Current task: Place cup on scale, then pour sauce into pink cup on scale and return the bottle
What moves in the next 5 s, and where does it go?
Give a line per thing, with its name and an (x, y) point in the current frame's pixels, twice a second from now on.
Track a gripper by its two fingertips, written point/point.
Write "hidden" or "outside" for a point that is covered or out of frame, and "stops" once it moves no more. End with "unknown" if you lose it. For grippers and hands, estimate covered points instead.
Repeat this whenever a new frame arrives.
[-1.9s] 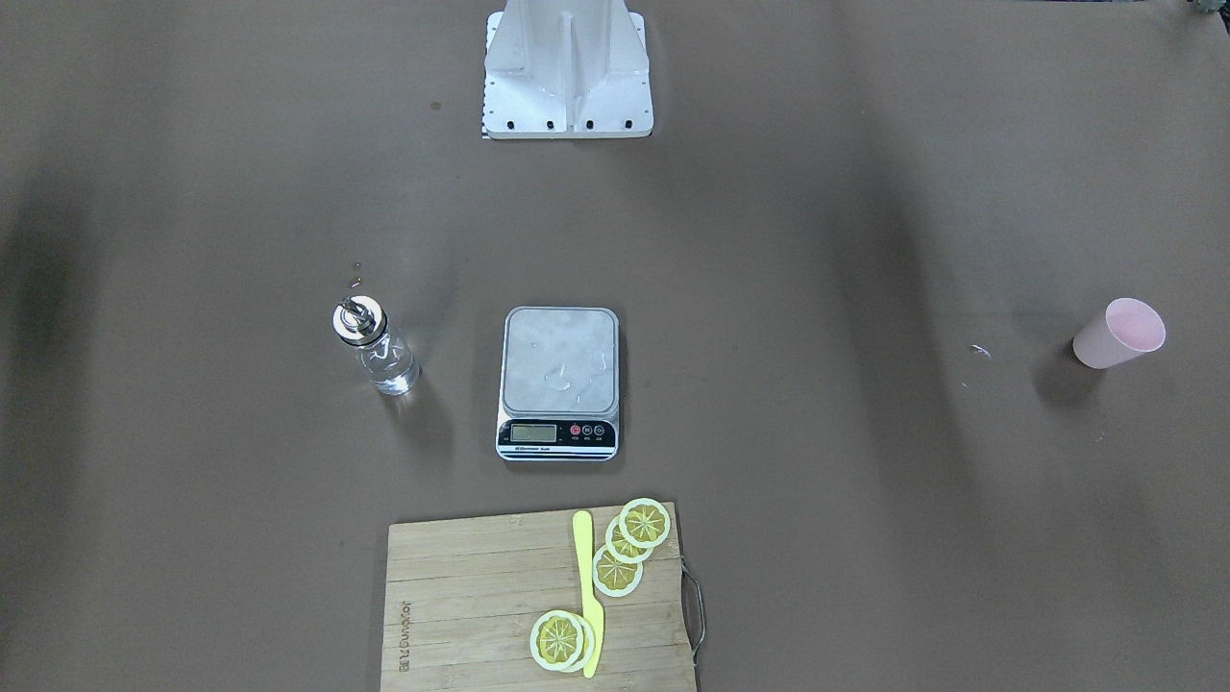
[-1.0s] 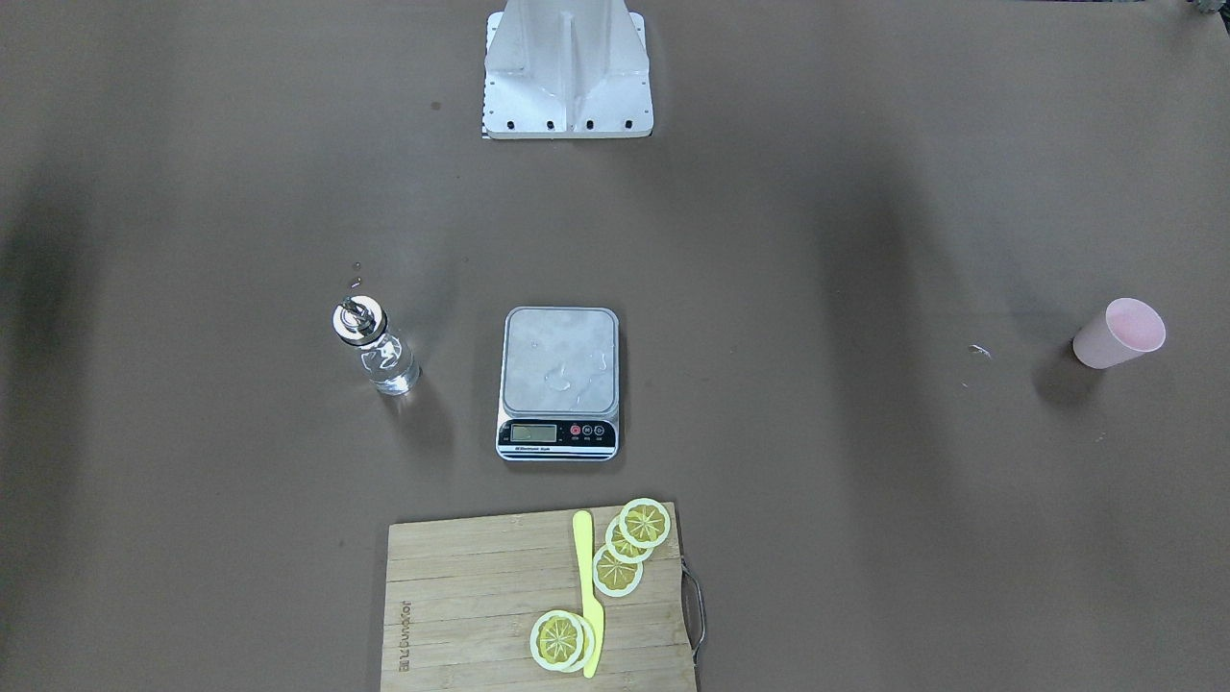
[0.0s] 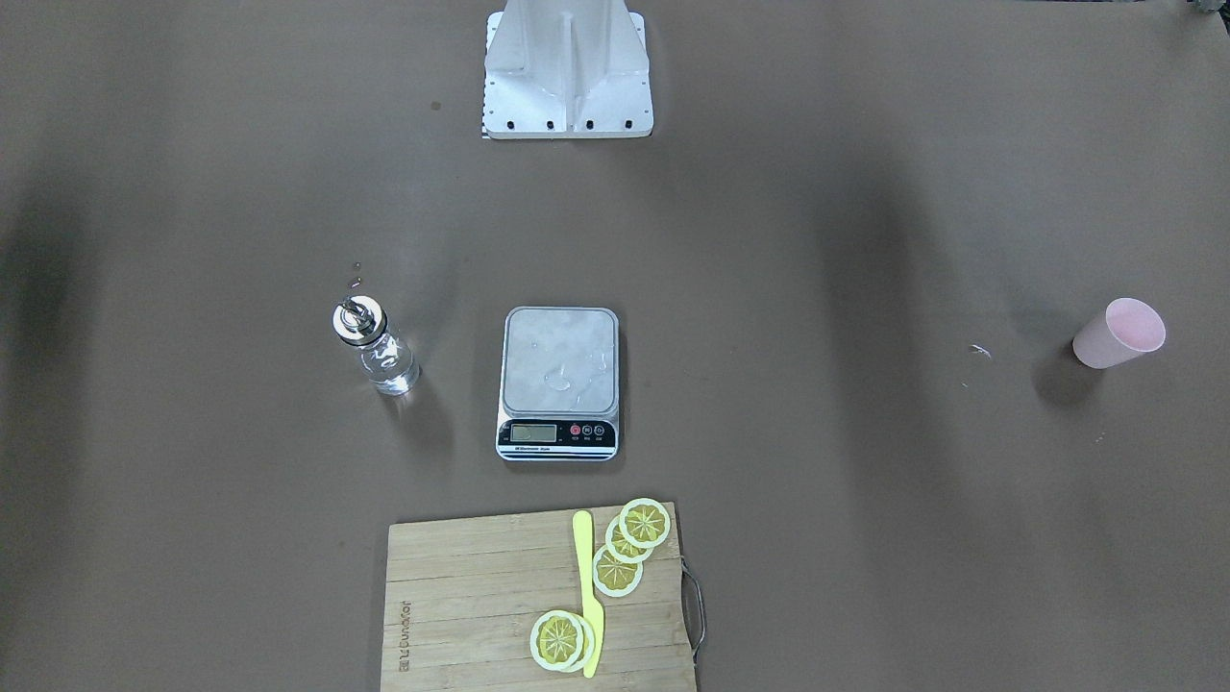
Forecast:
pink cup: (1119, 334) (1119, 334) (1119, 334) (1119, 334) (1119, 334) (1119, 334) (1119, 334) (1119, 334) (1119, 334) (1082, 337) (1000, 342)
robot's left gripper: outside outside outside/(1200, 353) outside/(1185, 358) outside/(1169, 338) (1225, 347)/(1158, 332) (1197, 349)/(1133, 333) (1182, 350)/(1124, 335) (1171, 349)/(1129, 339) (1150, 346)/(1139, 344) (1126, 354)/(1124, 353)
robot's right gripper: outside outside outside outside outside outside (44, 331)/outside (91, 327)/(14, 354) (138, 312)/(64, 340) (164, 299)/(90, 329) (181, 293)/(108, 324)

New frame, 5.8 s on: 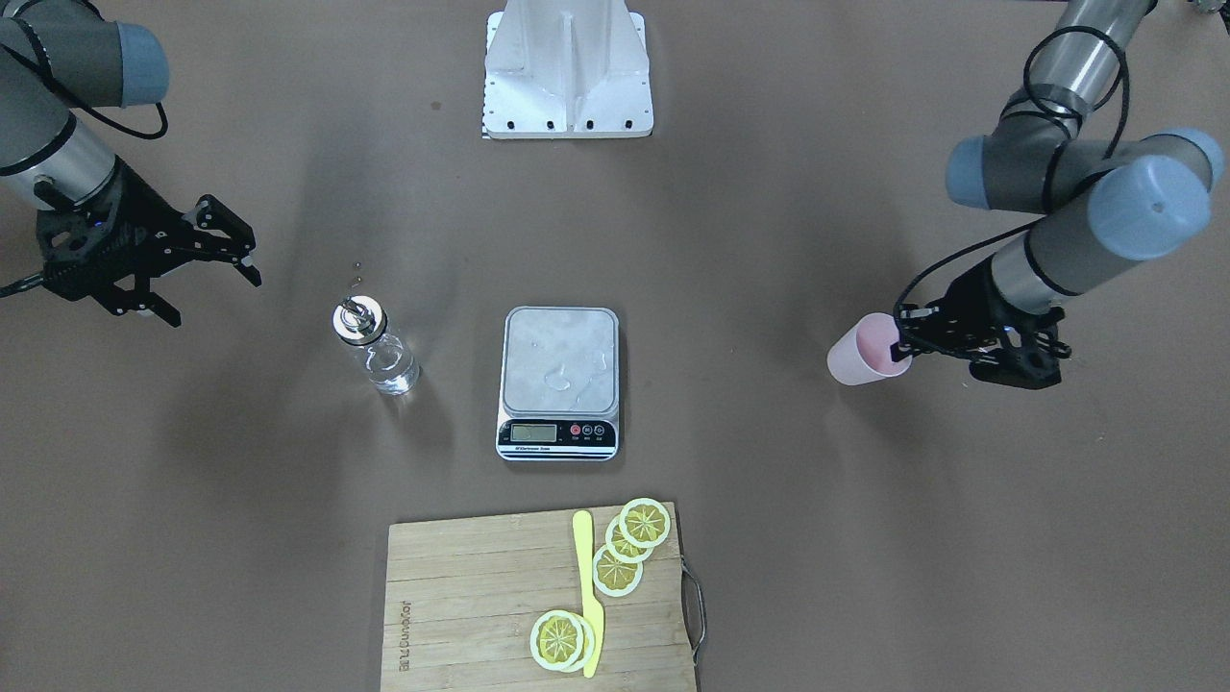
pink cup: (869, 350) (793, 314) (717, 279) (673, 264) (638, 256) (603, 249) (591, 272) (578, 295) (574, 314) (574, 327) (572, 335)
robot's left gripper: (897, 356)/(895, 355) (796, 314)/(794, 314) (739, 278)/(737, 278) (698, 265)/(696, 265) (668, 256)/(666, 256) (629, 250)/(627, 250) (609, 277)/(607, 277) (608, 302)/(606, 302) (607, 320)/(604, 320) stops
robot's right gripper: (257, 281)/(183, 319) (316, 278)/(245, 315) (356, 275)/(288, 310) (382, 275)/(314, 309) (389, 284)/(319, 318) (385, 294)/(314, 327) (387, 304)/(315, 336) (400, 313)/(328, 345) (408, 319)/(336, 351) (405, 326)/(333, 357) (402, 330)/(331, 362)

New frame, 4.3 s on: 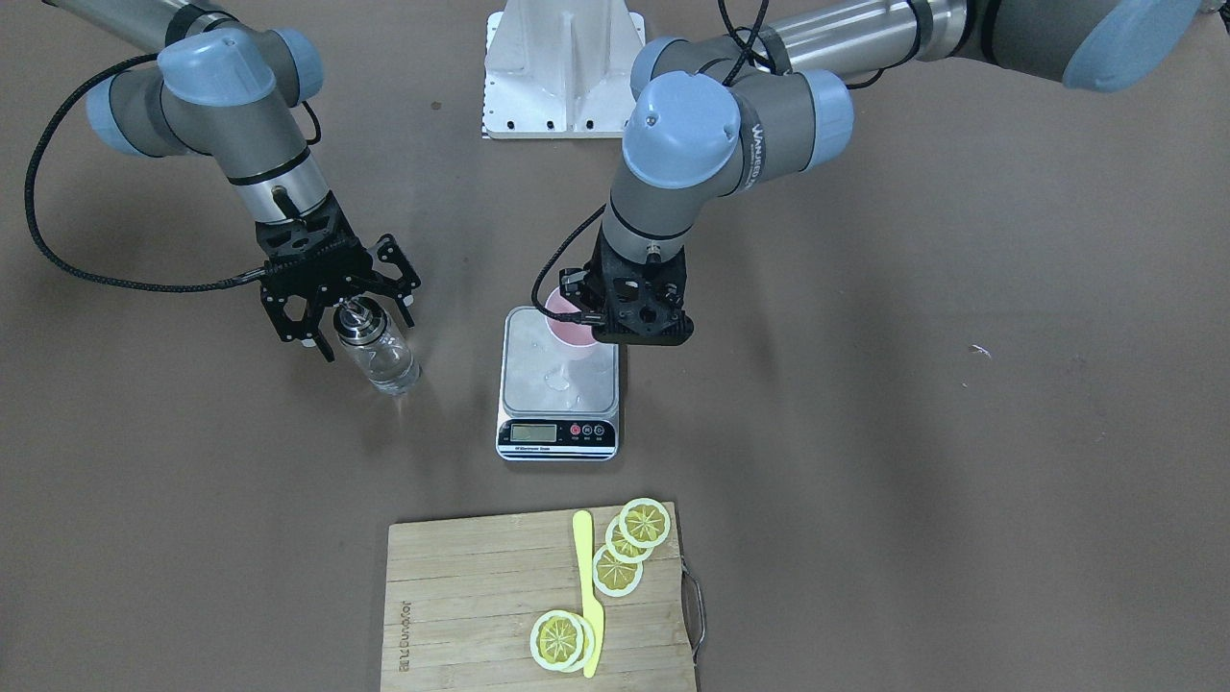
robot's left gripper: (608, 324)/(606, 324) (608, 325)/(606, 325) (605, 336)/(603, 336) (603, 346)/(601, 346) (604, 346)/(601, 345) (597, 341)/(595, 341) (598, 341)/(596, 341) (595, 342)/(593, 342) (609, 337)/(567, 332) (638, 316)/(564, 304) (715, 300)/(639, 287)
robot's right gripper: (408, 323)/(336, 355) (401, 328)/(330, 361) (405, 331)/(333, 363) (412, 329)/(341, 361) (407, 331)/(337, 361) (403, 341)/(345, 367) (407, 345)/(359, 366) (411, 343)/(363, 365) (415, 340)/(367, 361) (416, 332)/(365, 352) (401, 331)/(347, 348)

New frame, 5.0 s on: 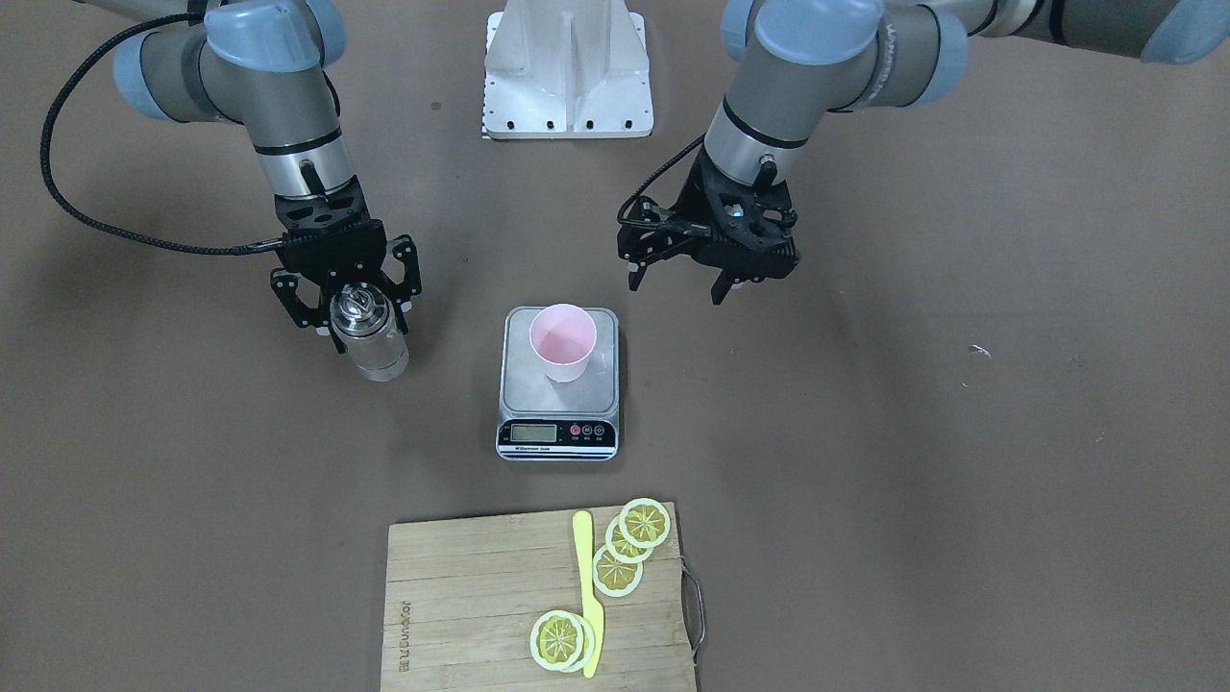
clear bottle with metal spout: (369, 334) (362, 330) (367, 323) (382, 316) (404, 316) (415, 320) (402, 328) (389, 337) (390, 339) stops
robot's left gripper: (710, 300)/(634, 286) (809, 315)/(733, 302) (924, 334)/(845, 319) (1027, 341)/(947, 329) (1093, 343)/(1013, 335) (1115, 346)/(1036, 338) (1123, 342)/(1045, 334) (1151, 336)/(1076, 327) (1228, 337)/(1159, 327) outside/(1228, 325) outside
robot's right gripper: (403, 330)/(349, 347) (389, 336)/(331, 349) (398, 325)/(340, 334) (405, 316)/(348, 321) (421, 312)/(369, 315) (443, 321)/(396, 326) (425, 332)/(381, 338) (401, 338)/(359, 341) (393, 337)/(352, 339) (390, 344)/(353, 345) (401, 343)/(369, 344)

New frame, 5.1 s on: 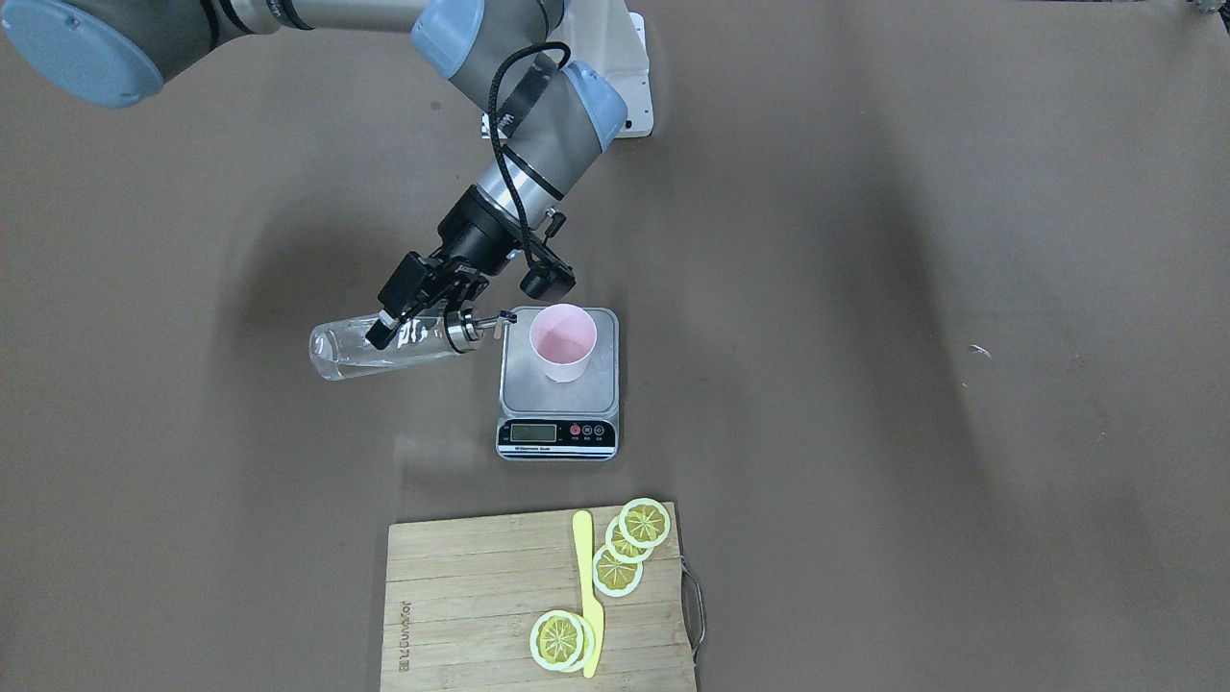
clear bottle with metal spout: (400, 342) (415, 340) (423, 340) (428, 339) (425, 332) (422, 326) (420, 316) (417, 301) (414, 297) (410, 297) (405, 310)
robot's right gripper: (405, 342)/(375, 343) (420, 342)/(396, 343) (423, 336)/(402, 336) (430, 342)/(413, 342) (427, 343)/(414, 344) (421, 331)/(409, 330) (419, 320)/(408, 317) (413, 306)/(404, 301) (410, 303)/(401, 297) stops

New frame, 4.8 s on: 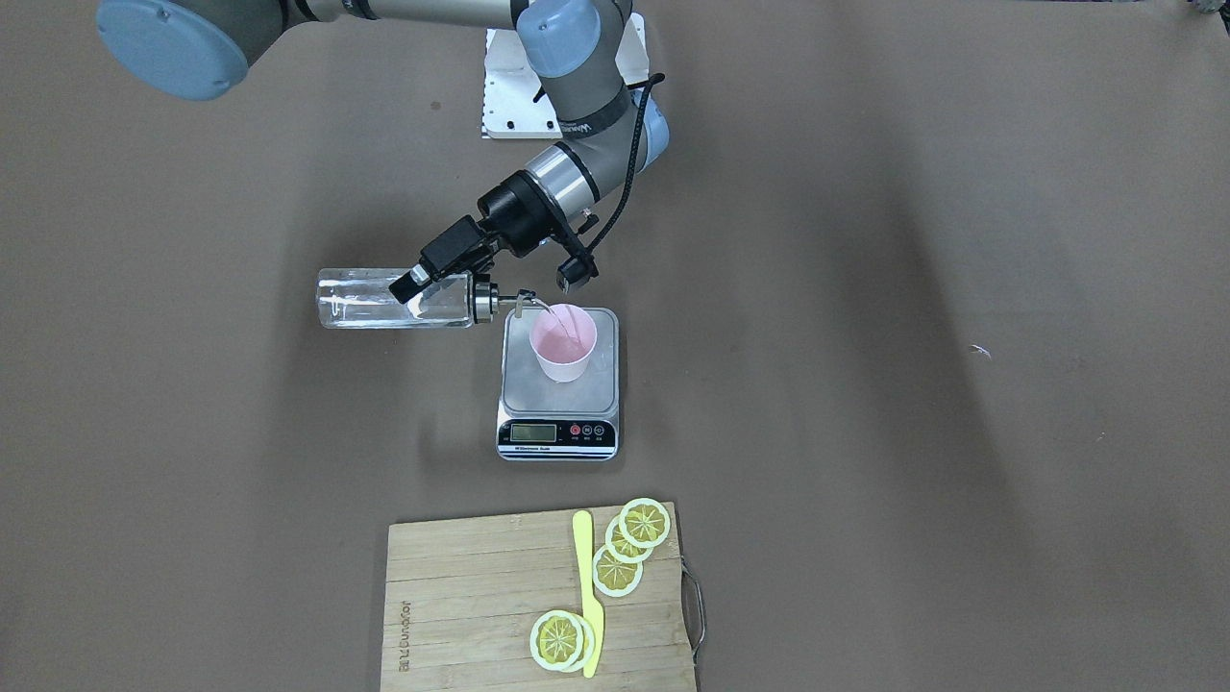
clear bottle with metal spout: (407, 298) (401, 333) (395, 368) (370, 407) (286, 462) (200, 514) (85, 490) (60, 456) (43, 421) (34, 405) (35, 411)
robot's right gripper: (406, 305)/(395, 296) (422, 315)/(403, 304) (421, 344)/(391, 339) (402, 404)/(357, 411) (374, 462)/(311, 479) (257, 507)/(183, 531) (136, 487)/(62, 510) (52, 427)/outside (39, 394)/outside (58, 397)/outside (58, 405)/outside

